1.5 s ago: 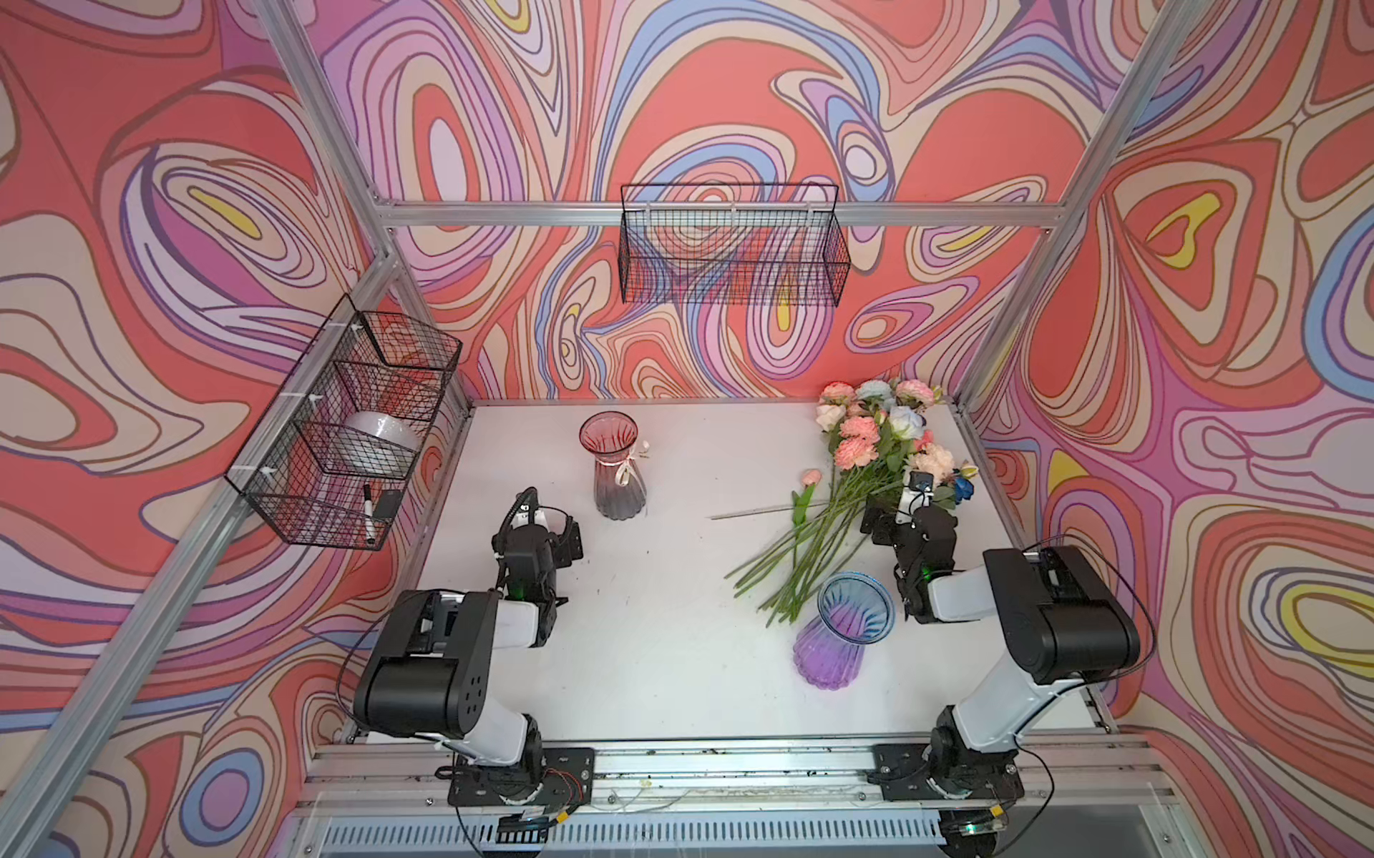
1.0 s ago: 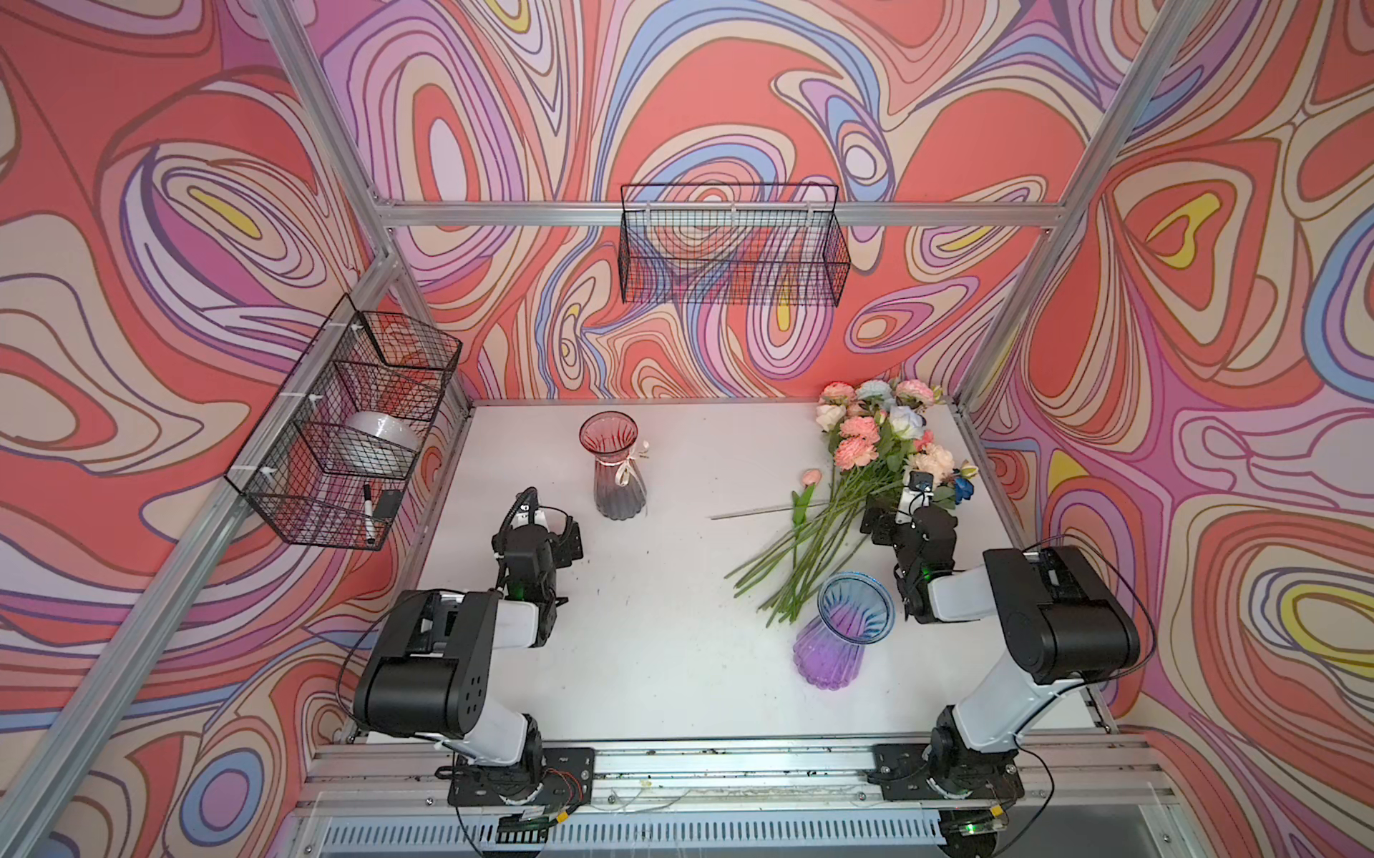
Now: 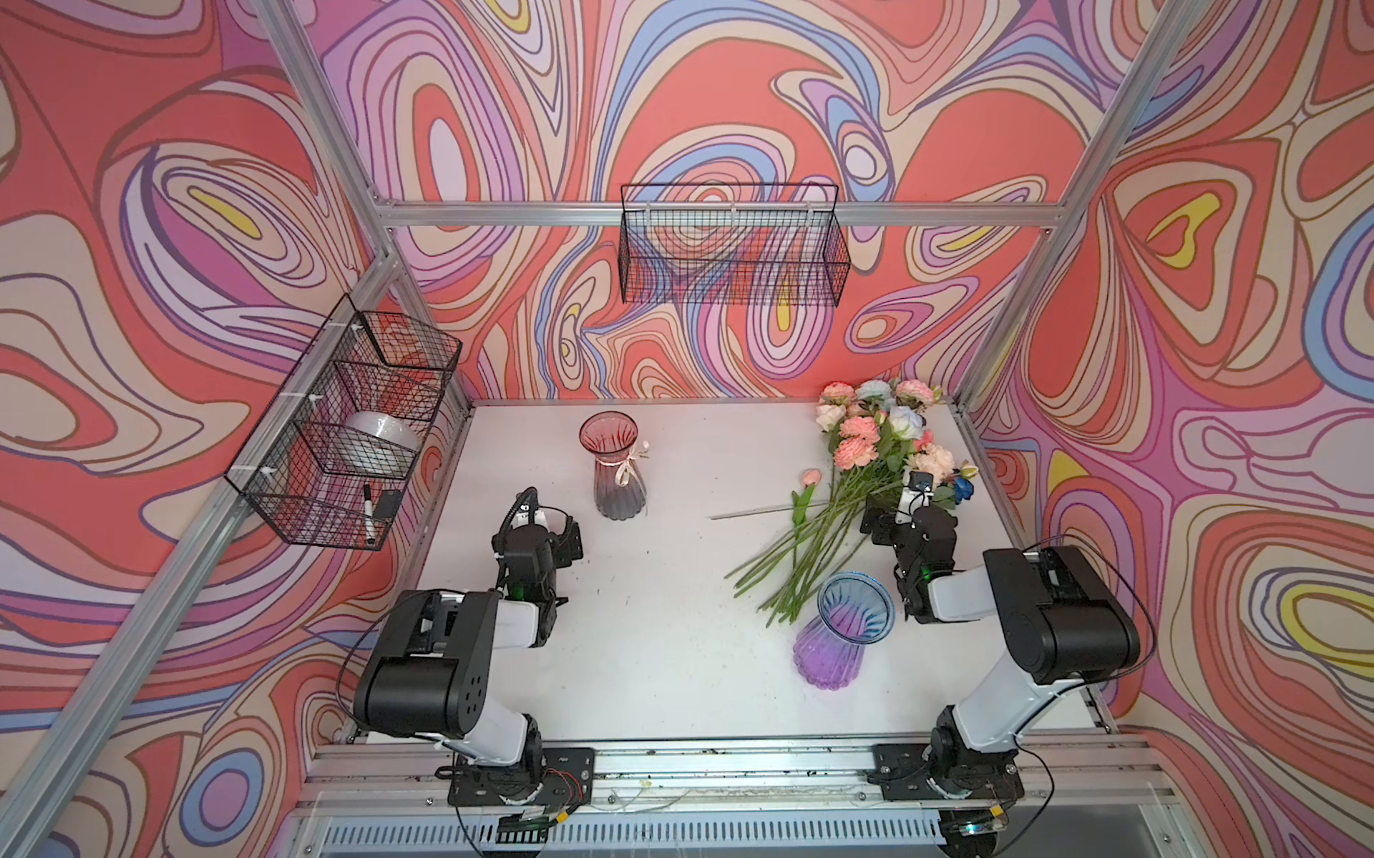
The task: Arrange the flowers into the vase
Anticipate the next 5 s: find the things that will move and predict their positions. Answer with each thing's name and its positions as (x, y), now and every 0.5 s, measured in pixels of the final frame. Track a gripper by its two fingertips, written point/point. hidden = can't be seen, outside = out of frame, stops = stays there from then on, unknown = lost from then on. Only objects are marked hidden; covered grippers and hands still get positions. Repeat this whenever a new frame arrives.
purple and blue glass vase: (842, 631) (842, 631) (842, 631) (842, 631) (842, 631) (842, 631) (842, 631) (836, 631) (815, 631) (724, 605) (693, 571)
robot's left gripper: (515, 526)/(567, 519) (513, 525)/(565, 517) (482, 493)/(539, 477) (463, 485)/(507, 445) (605, 509)/(637, 501) (765, 562)/(802, 583) (809, 572)/(843, 595) (819, 587)/(837, 600) (807, 591)/(811, 594) (702, 571)/(707, 573) (667, 536)/(680, 538)
robot's right gripper: (868, 497)/(916, 501) (873, 494)/(922, 500) (912, 460)/(963, 479) (923, 471)/(963, 507) (911, 495)/(953, 529) (903, 513)/(946, 544) stops

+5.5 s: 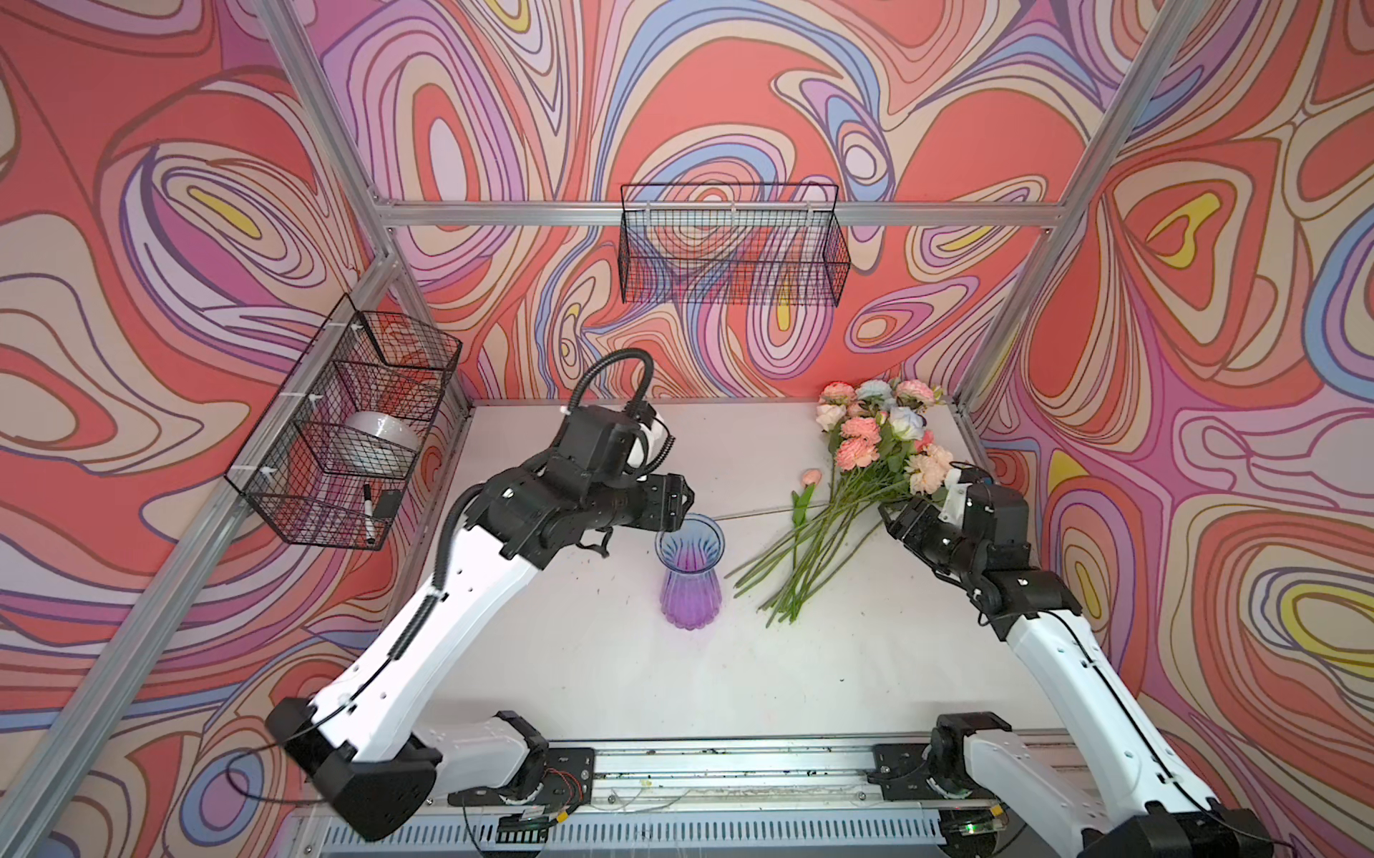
coral pink flower stem: (844, 474) (844, 474) (844, 474) (844, 474) (854, 451) (873, 407) (858, 418) (845, 419) (849, 354) (776, 318) (649, 400)
cream peach flower stem: (900, 485) (900, 485) (900, 485) (900, 485) (906, 489) (918, 498) (923, 521) (923, 543) stops
robot's left gripper: (650, 494)/(693, 500) (616, 539)/(666, 545) (611, 572)/(659, 576) (608, 570)/(656, 573) (609, 570)/(657, 573) (607, 568)/(656, 572) (604, 567)/(653, 570) (603, 573)/(652, 576) (604, 571)/(653, 574) (597, 571)/(646, 574) (592, 576)/(640, 579)
robot's right gripper: (882, 507)/(903, 524) (825, 495)/(841, 505) (836, 481)/(849, 487) (838, 490)/(845, 493) (853, 476)/(854, 476) (870, 445)/(871, 446) (859, 450)/(859, 450) (828, 453)/(829, 452) (843, 403)/(844, 403) (731, 352)/(732, 351) (661, 440)/(662, 439)

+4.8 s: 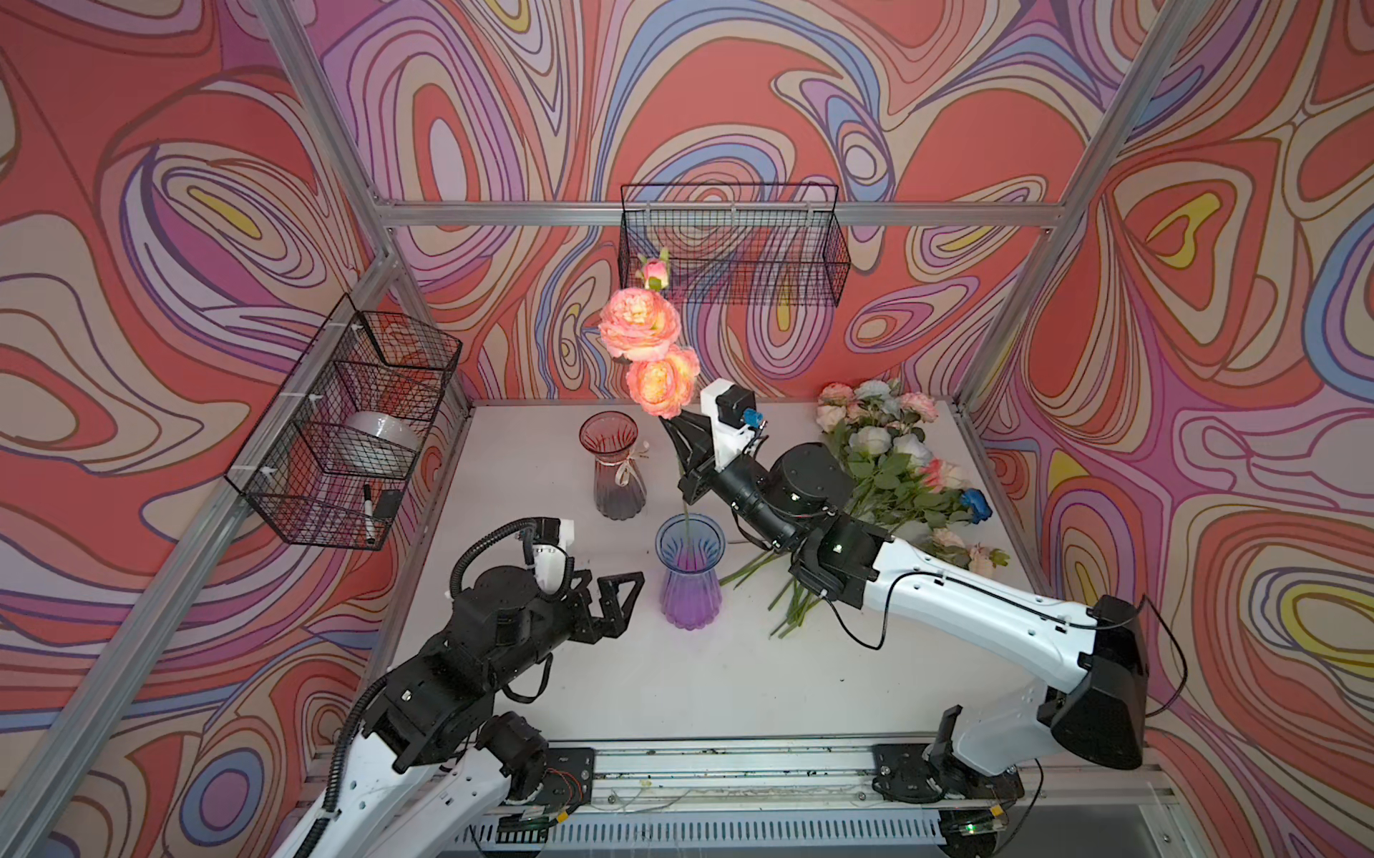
coral pink flower stem: (655, 373) (638, 453) (666, 440) stops
robot's right gripper: (663, 410)/(663, 410) (665, 474)/(680, 466) (722, 479)/(749, 470) (814, 501)/(839, 511) (859, 515)/(869, 529) (875, 520)/(878, 526) (874, 517)/(877, 522) (877, 512)/(880, 518) (880, 518)/(882, 524) (881, 525)/(885, 530) (880, 532)/(881, 532)

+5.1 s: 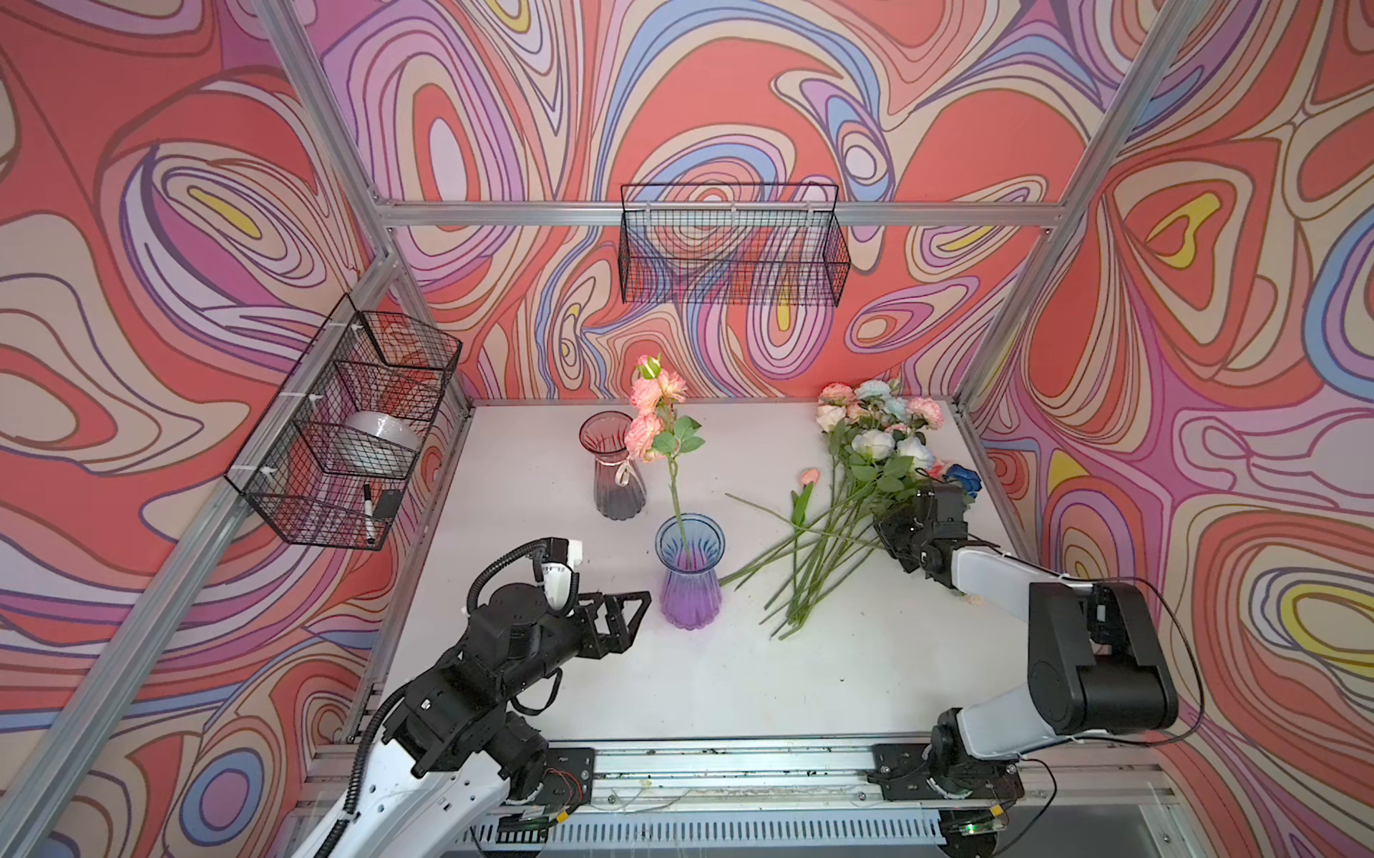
blue rose: (904, 504) (935, 445) (893, 335) (748, 295) (686, 380) (675, 409) stops
robot's right gripper: (882, 529)/(882, 529) (902, 496)/(902, 496) (874, 393)/(874, 393) (716, 355)/(716, 355) (683, 459)/(683, 459) (684, 488)/(703, 479) (748, 512)/(768, 510) (856, 536)/(862, 548) (864, 541)/(865, 553) stops

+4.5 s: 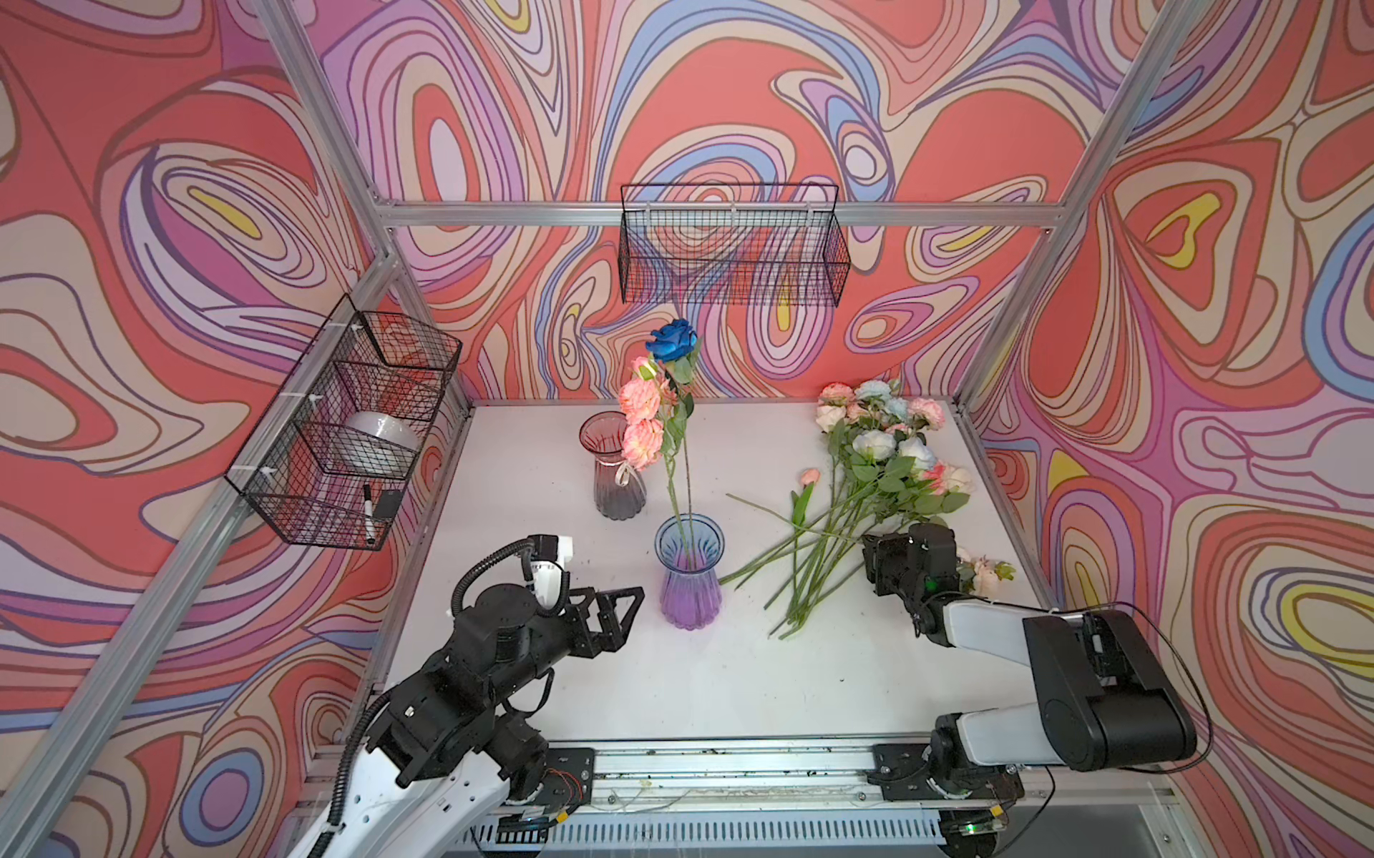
cream peach flower stem: (925, 558) (938, 540) (951, 523) (1001, 433) (938, 309) (729, 322) (635, 406) (615, 440) (603, 438) stops
robot's right gripper: (866, 536)/(866, 547) (871, 546)/(871, 550) (888, 529)/(888, 529) (932, 461)/(932, 461) (872, 366)/(872, 366) (702, 394)/(702, 394) (660, 466)/(660, 466) (651, 515)/(671, 499) (692, 517)/(719, 499) (806, 509)/(820, 512) (823, 512)/(828, 516)

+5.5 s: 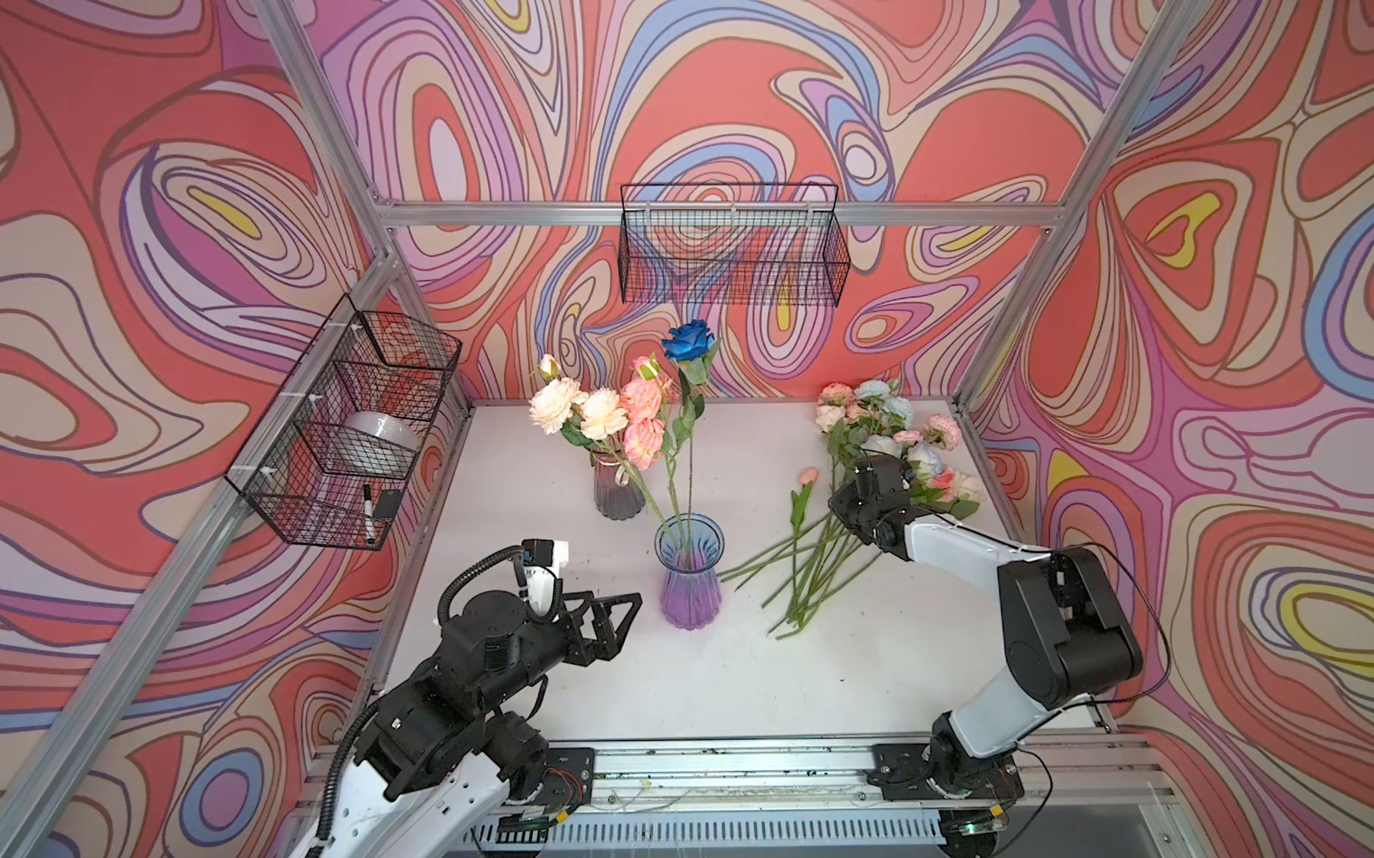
white rose: (869, 495) (869, 495) (870, 494) (885, 468) (876, 431) (780, 431) (678, 455) (678, 449) (677, 452) (674, 422) (663, 369)
robot's left gripper: (595, 595)/(639, 598) (594, 595)/(639, 598) (593, 594)/(638, 597) (594, 593)/(639, 596) (603, 574)/(642, 593) (663, 570)/(681, 593) (683, 566)/(691, 579) (672, 555)/(684, 574) (671, 548)/(681, 561) (676, 538)/(677, 540) (678, 434)/(680, 435)
robot's right gripper: (841, 503)/(843, 505) (842, 500)/(846, 506) (844, 506)/(844, 506) (858, 478)/(858, 478) (872, 451)/(872, 451) (732, 496)/(732, 496) (667, 513)/(667, 513) (670, 505)/(670, 505) (665, 517)/(665, 517) (668, 524)/(678, 507) (776, 501)/(787, 483)

